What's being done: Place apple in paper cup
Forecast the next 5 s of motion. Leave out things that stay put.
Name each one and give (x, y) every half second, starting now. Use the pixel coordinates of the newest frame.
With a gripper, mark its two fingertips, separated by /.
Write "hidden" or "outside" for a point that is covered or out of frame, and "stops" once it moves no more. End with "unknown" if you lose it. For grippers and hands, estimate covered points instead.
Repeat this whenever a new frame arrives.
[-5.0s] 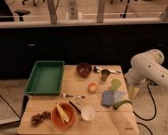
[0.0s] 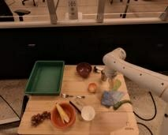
robot's right gripper: (110, 86)/(102, 72) (108, 87)/(100, 73) (107, 88)/(98, 74) (105, 88)/(96, 75) (103, 89)/(93, 76) (101, 89)/(90, 77) (100, 89)/(89, 77) (99, 89)/(88, 78) stops

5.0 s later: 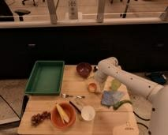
red-yellow apple: (92, 88) (93, 88) (93, 88) (94, 88) (94, 88) (94, 88) (95, 88) (95, 88) stops
robot's right gripper: (99, 89)/(87, 78) (99, 89)/(87, 79) (99, 89)/(86, 79) (99, 89)/(86, 80) (99, 90)/(86, 80) (99, 90)/(86, 80) (97, 89)/(87, 81) (94, 87)/(90, 84) (94, 85)/(92, 84) stops

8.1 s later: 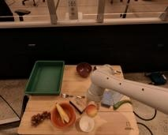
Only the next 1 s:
red-yellow apple: (92, 111) (89, 110) (85, 110)
robot's right gripper: (89, 106)/(87, 106) (87, 106)/(85, 105) (83, 106)/(80, 105)

